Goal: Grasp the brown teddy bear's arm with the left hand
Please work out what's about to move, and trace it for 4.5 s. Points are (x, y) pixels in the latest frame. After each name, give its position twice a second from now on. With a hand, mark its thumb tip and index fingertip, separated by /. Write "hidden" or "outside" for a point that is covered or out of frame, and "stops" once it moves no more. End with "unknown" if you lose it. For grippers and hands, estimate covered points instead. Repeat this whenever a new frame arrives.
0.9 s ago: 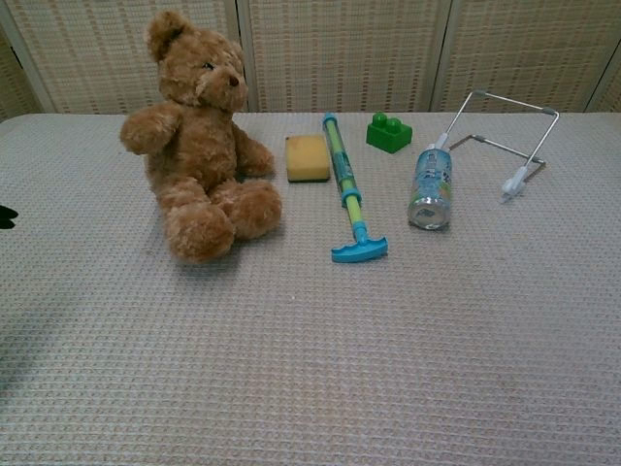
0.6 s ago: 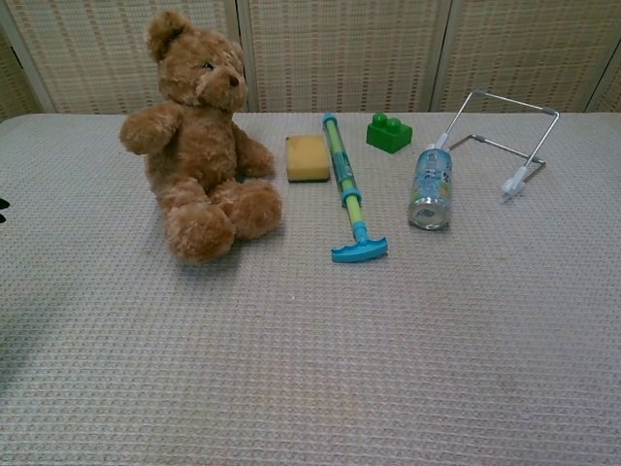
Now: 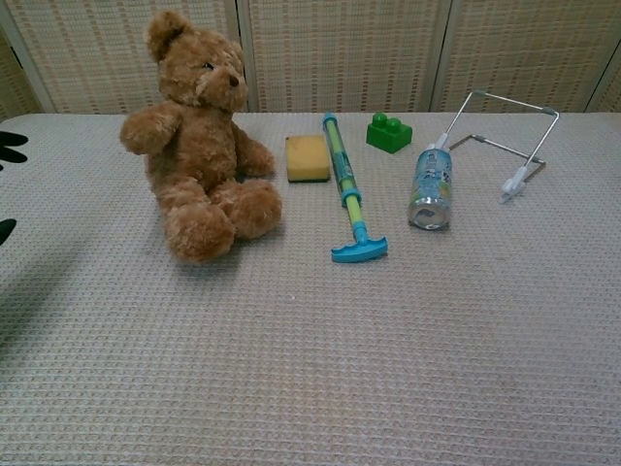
left robot hand: (16, 221)/(28, 139) (102, 178)/(90, 116) (146, 156)/(120, 104) (166, 156)/(144, 110) (165, 151)/(147, 112) (159, 147)/(143, 110) (157, 144)/(143, 107) (158, 151)/(145, 114) (157, 147)/(146, 110) (160, 142)/(158, 100)

